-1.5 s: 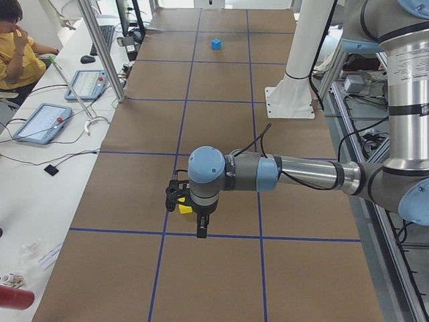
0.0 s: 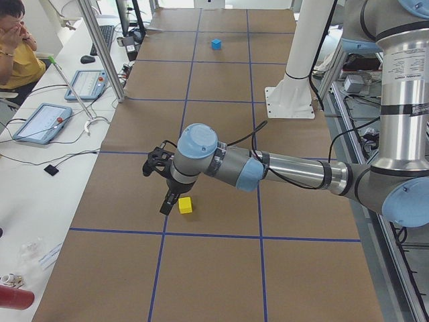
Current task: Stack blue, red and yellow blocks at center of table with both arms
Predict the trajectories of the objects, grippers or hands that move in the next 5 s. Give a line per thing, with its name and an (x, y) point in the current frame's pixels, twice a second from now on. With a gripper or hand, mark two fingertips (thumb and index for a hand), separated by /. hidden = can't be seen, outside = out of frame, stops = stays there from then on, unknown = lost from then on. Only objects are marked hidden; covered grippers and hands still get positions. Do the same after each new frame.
blue block: (216, 44) (216, 44) (216, 44) (216, 44) (216, 44) (216, 44) (214, 49) (209, 63) (204, 77) (204, 87) (207, 96)
hand on the left: (9, 30)/(17, 26) (8, 27)/(16, 22) (7, 24)/(14, 18) (5, 20)/(10, 13) (1, 15)/(3, 8) outside outside outside (1, 22)/(3, 15) stops
hand on the right: (23, 28)/(20, 24) (22, 25)/(18, 21) (21, 22)/(17, 17) (18, 19)/(13, 14) (13, 16)/(6, 11) (10, 16)/(3, 11) (8, 17)/(2, 12) (10, 18)/(4, 14) stops
robot's left gripper: (165, 210)/(177, 188) (158, 208)/(172, 186) (158, 207)/(171, 185) (157, 206)/(171, 185) (158, 206)/(171, 185) (157, 206)/(171, 184) (157, 206)/(171, 184) (157, 206)/(171, 185) (158, 208)/(172, 186) (159, 210)/(173, 188) (160, 212)/(173, 190)
robot's right gripper: (209, 4)/outside (207, 13)/(209, 8) (213, 28)/(218, 22) (212, 42)/(218, 36) (210, 45)/(216, 39) (213, 47)/(218, 40) (213, 47)/(216, 43) (207, 54)/(207, 49) (200, 78)/(200, 73) (203, 97)/(203, 91) (206, 102)/(206, 96)

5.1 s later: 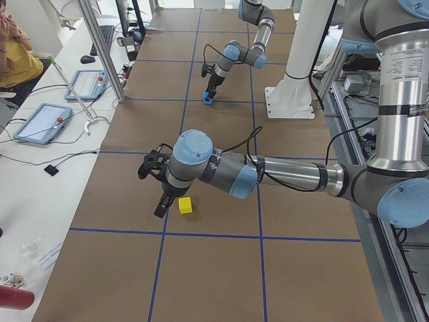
red block: hidden hidden hidden (210, 162) (210, 162) (210, 162) (209, 161) (209, 161) (206, 141) (205, 117) (206, 92)
robot's left gripper: (160, 212)/(173, 190) (160, 211)/(173, 189) (161, 192)/(174, 172) (181, 165)/(190, 147) (199, 165)/(203, 149) (206, 168)/(210, 153) (209, 169)/(213, 155) (210, 167)/(213, 157) (207, 152)/(210, 144) (205, 111)/(207, 105) (207, 90)/(208, 84)
robot's right gripper: (207, 102)/(207, 95) (202, 95)/(203, 85) (178, 54)/(179, 45) (177, 12)/(174, 5) (194, 0)/outside outside outside outside outside (200, 1)/outside (200, 2)/outside

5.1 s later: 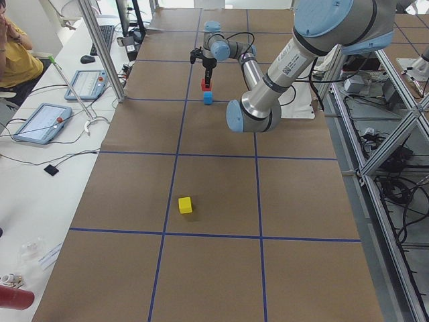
robot's left gripper: (207, 89)/(209, 83) (208, 90)/(209, 85) (209, 92)/(210, 86) (209, 91)/(210, 86) (208, 92)/(210, 85) (205, 88)/(208, 78) (193, 114)/(202, 103) (183, 160)/(197, 148) (176, 196)/(194, 185) (179, 205)/(197, 195) (180, 203)/(190, 185)

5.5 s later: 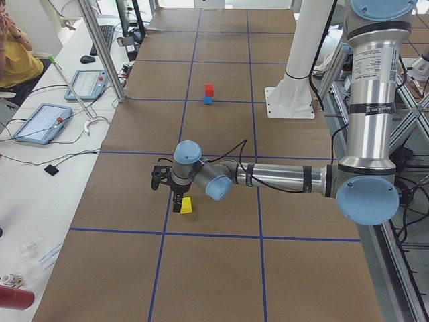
yellow block: (185, 205) (185, 205) (185, 205) (185, 205) (183, 200) (179, 158) (176, 115) (186, 103) (196, 92) (206, 81) (206, 83)
hand on the left: (1, 20)/(3, 14) (1, 20)/(3, 14) (1, 21)/(3, 15) (1, 22)/(3, 16) (1, 20)/(3, 15) (11, 29)/(17, 25) (22, 37)/(31, 36) (18, 40)/(27, 42) (15, 44)/(23, 49) (12, 47)/(20, 55) (13, 50)/(21, 57)
hand on the right: (9, 19)/(5, 14) (9, 22)/(5, 17) (10, 21)/(5, 17) (11, 19)/(5, 16) (9, 18)/(5, 14) (18, 30)/(18, 30) (26, 41)/(31, 45) (19, 35)/(21, 36) (13, 30)/(11, 27) (7, 25)/(1, 18) (6, 24)/(1, 18)
robot's left gripper: (175, 210)/(177, 190) (183, 213)/(183, 194) (185, 214)/(184, 196) (186, 214)/(186, 198) (185, 209)/(186, 198) (170, 173)/(172, 164) (177, 121)/(180, 114) (201, 89)/(202, 83) (207, 86)/(207, 81) stops

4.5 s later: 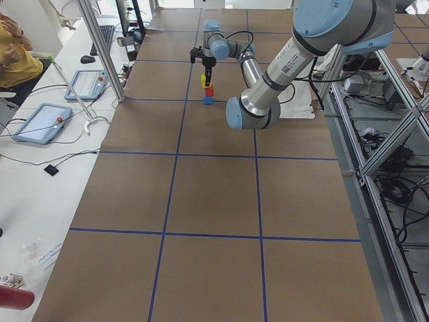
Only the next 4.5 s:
hand on the left: (11, 47)/(19, 55) (13, 49)/(21, 57) (12, 53)/(20, 60) (11, 54)/(20, 61) (11, 54)/(20, 62) (12, 55)/(21, 63) (19, 64)/(28, 68) (24, 72)/(33, 74) (24, 81)/(32, 85) (23, 90)/(31, 95)
hand on the right: (7, 25)/(1, 18) (6, 24)/(1, 18) (6, 19)/(0, 19) (6, 18)/(0, 18) stops
robot's left gripper: (207, 87)/(208, 82) (208, 89)/(207, 82) (208, 87)/(208, 78) (209, 81)/(211, 71) (180, 109)/(191, 98) (162, 169)/(178, 153) (184, 214)/(193, 192) (200, 230)/(200, 205) (195, 244)/(195, 218) (189, 243)/(192, 217)

